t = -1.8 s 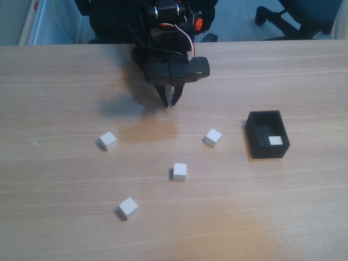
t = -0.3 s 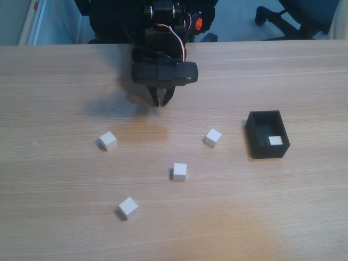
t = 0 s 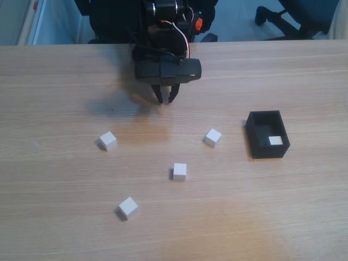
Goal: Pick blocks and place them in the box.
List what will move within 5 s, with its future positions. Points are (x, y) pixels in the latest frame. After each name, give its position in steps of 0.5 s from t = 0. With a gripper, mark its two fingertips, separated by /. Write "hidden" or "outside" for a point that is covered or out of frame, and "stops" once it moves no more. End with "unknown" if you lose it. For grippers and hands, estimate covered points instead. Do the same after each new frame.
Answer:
white cube: (213, 138) (213, 138) (213, 138) (213, 138) (213, 138) (211, 140) (226, 132) (245, 132) (263, 131) (270, 131) (270, 131)
gripper: (164, 102)/(166, 102) (184, 113)/(199, 110) (200, 124)/(215, 118) (207, 134)/(221, 127) (207, 143)/(221, 136) (210, 147)/(216, 144) (226, 140)/(232, 137) (269, 127)/(274, 123) (251, 128)/(265, 120) (197, 143)/(213, 142) (175, 154)/(192, 156)

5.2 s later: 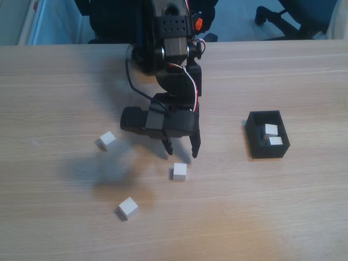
white cube: (180, 171) (180, 171) (177, 171) (199, 151) (242, 126) (268, 120) (266, 132) (265, 137) stops
gripper: (174, 158)/(192, 160) (175, 169)/(192, 171) (173, 177)/(181, 178) (190, 161)/(196, 161) (244, 127)/(251, 125) (275, 123)/(285, 119) (233, 127)/(243, 126) (171, 133)/(187, 134) (147, 154)/(163, 159) (141, 170)/(161, 180) (138, 194)/(160, 203)

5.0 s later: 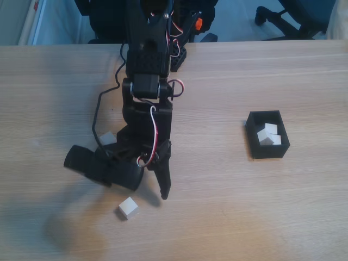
white cube: (128, 208) (128, 208) (128, 208) (125, 205) (195, 148) (258, 105) (261, 126) (261, 130) stops
gripper: (138, 194)/(160, 203) (123, 204)/(145, 214) (122, 212)/(137, 219) (122, 208)/(128, 210) (198, 150)/(205, 150) (263, 105)/(269, 102) (266, 109)/(281, 102) (191, 127)/(201, 126) (137, 115)/(152, 120) (123, 123)/(138, 130) (104, 136)/(119, 144)

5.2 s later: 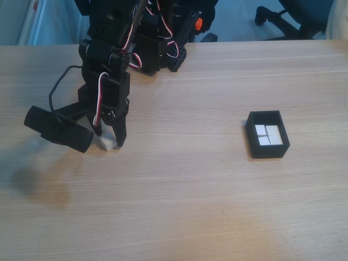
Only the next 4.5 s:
white cube: (108, 141) (102, 139) (161, 122) (219, 105) (260, 102) (271, 118) (271, 123) stops
gripper: (102, 140)/(117, 147) (100, 142)/(106, 145) (120, 141)/(126, 143) (212, 110)/(218, 109) (265, 109)/(271, 105) (273, 123)/(285, 115) (236, 116)/(236, 116) (180, 112)/(180, 112) (161, 117)/(161, 117) (157, 107)/(157, 107)

